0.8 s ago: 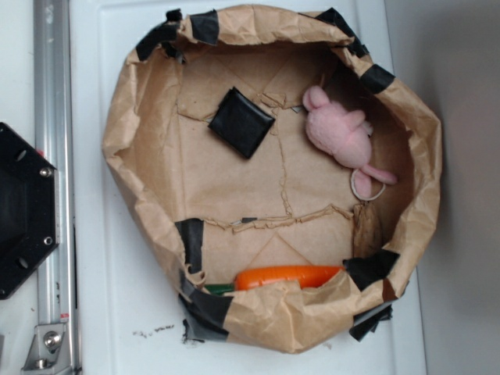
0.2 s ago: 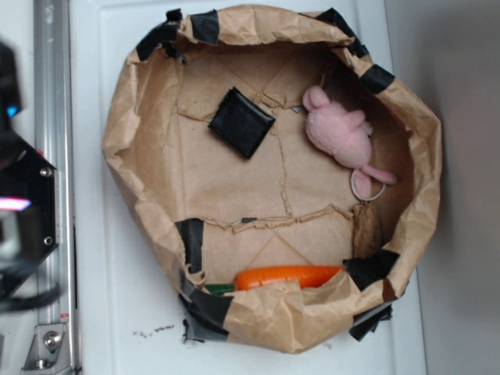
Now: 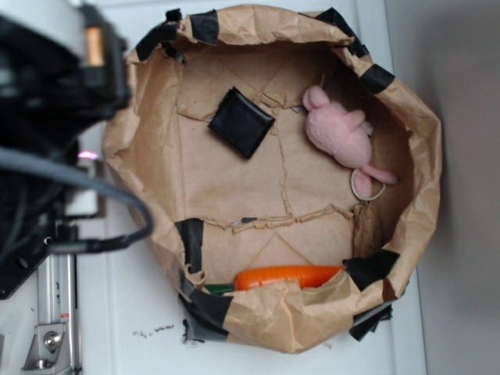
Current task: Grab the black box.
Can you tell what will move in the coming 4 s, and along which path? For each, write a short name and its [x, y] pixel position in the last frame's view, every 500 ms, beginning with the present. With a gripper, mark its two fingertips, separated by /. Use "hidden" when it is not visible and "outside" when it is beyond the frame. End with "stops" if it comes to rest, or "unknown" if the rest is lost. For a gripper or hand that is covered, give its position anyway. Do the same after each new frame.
black box: [241, 123] [241, 123] [241, 123] [241, 123] [241, 123] [238, 129] [250, 121] [249, 115] [265, 114]
black robot gripper: [51, 78]/[51, 156] [130, 82]/[157, 141] [178, 84]/[221, 132] [187, 87]/[230, 133] [220, 104]/[259, 141] [215, 110]/[253, 143] [228, 103]/[265, 135] [227, 97]/[264, 130] [241, 100]/[283, 123]

